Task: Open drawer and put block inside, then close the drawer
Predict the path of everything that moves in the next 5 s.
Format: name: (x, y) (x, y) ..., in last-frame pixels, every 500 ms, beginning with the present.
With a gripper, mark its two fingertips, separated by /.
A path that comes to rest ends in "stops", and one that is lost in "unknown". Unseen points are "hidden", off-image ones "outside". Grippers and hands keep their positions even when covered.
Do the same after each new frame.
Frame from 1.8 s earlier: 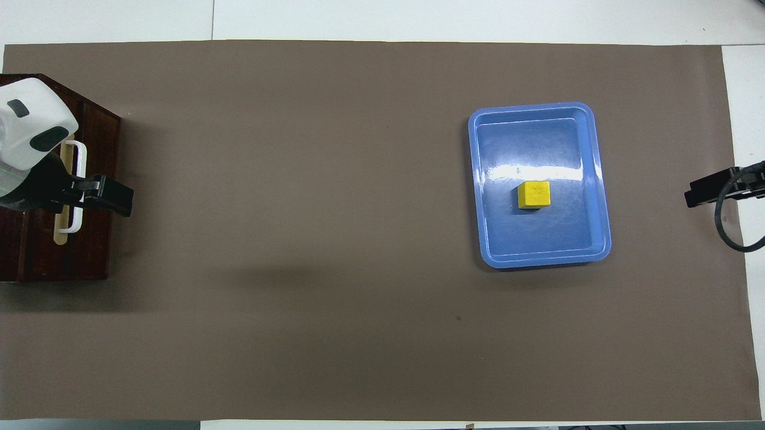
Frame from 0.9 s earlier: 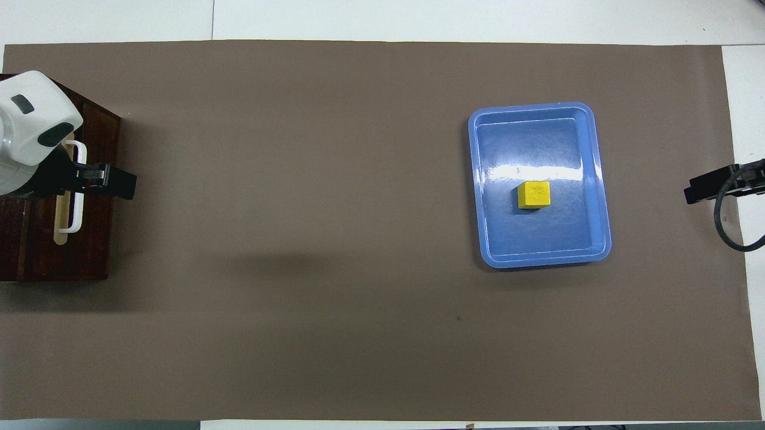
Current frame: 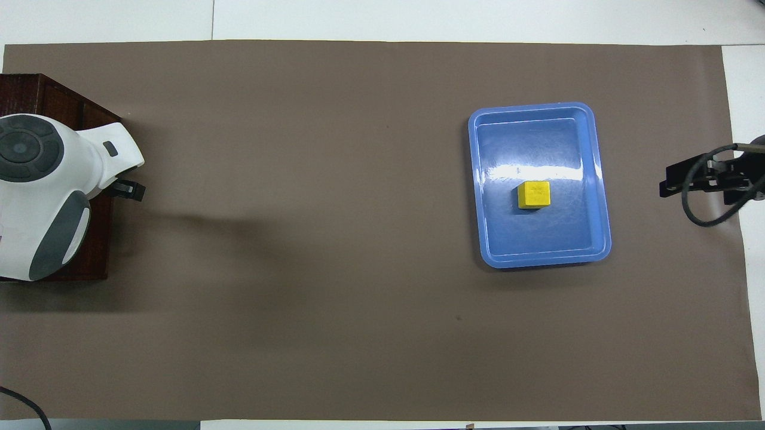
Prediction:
yellow block: (534, 195) (534, 195) (534, 195) (534, 195) (534, 195) (534, 195) (528, 193) (522, 175) (460, 172) (401, 183) (380, 188)
wooden drawer with white handle: (38, 184) (42, 184) (53, 184) (83, 183) (91, 183) stops
robot's left gripper: (119, 190)/(61, 176) (117, 187)/(62, 174) (160, 179)/(107, 173) (204, 186)/(153, 179) (206, 182)/(153, 181) (229, 159)/(177, 193) (282, 179)/(264, 238) (284, 178)/(291, 232) (308, 158)/(318, 211) (341, 161)/(353, 213) (350, 158)/(366, 208)
robot's right gripper: (729, 195)/(668, 190) (633, 211)/(600, 172) (576, 213)/(567, 168) (547, 214)/(543, 172) (543, 215)/(538, 173) (542, 214)/(538, 173) (531, 205)/(528, 181) (521, 180)/(517, 153) (441, 187)/(435, 158) (399, 202)/(393, 173) (387, 203)/(383, 174)

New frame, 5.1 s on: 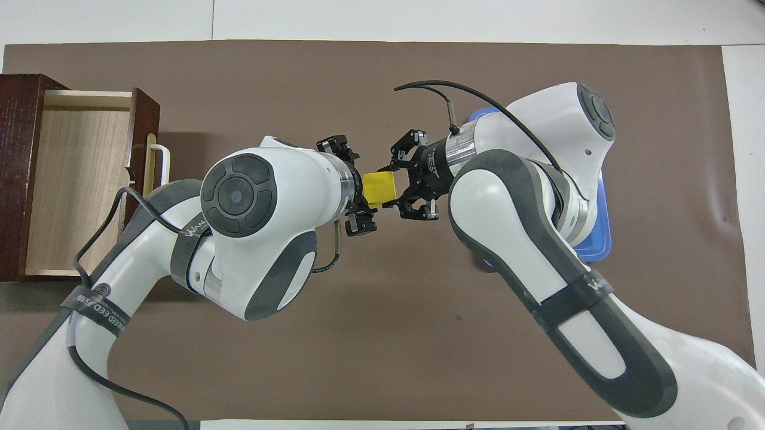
yellow block: (379, 188) (379, 188) (380, 184) (364, 180) (238, 158) (116, 159) (89, 171) (104, 172) hidden hidden hidden
wooden drawer with white handle: (91, 183) (91, 183) (91, 183) (91, 183) (91, 183) (91, 183) (91, 183) (85, 183) (68, 185) (44, 185) (38, 185)
robot's left gripper: (351, 156)/(369, 205) (354, 159)/(372, 204) (362, 170)/(373, 200) (358, 173)/(369, 201) (200, 142)/(211, 175) (49, 143)/(59, 177) (69, 159)/(75, 190) (137, 136)/(137, 190) (138, 156)/(131, 204) (54, 155)/(42, 204) (76, 152)/(52, 201)
robot's right gripper: (385, 204)/(381, 175) (385, 203)/(381, 174) (386, 200)/(382, 172) (387, 206)/(385, 160) (389, 206)/(386, 156) (444, 178)/(444, 126) (557, 178)/(536, 126) (668, 177)/(618, 149) outside/(712, 187) outside/(719, 189) outside/(702, 195)

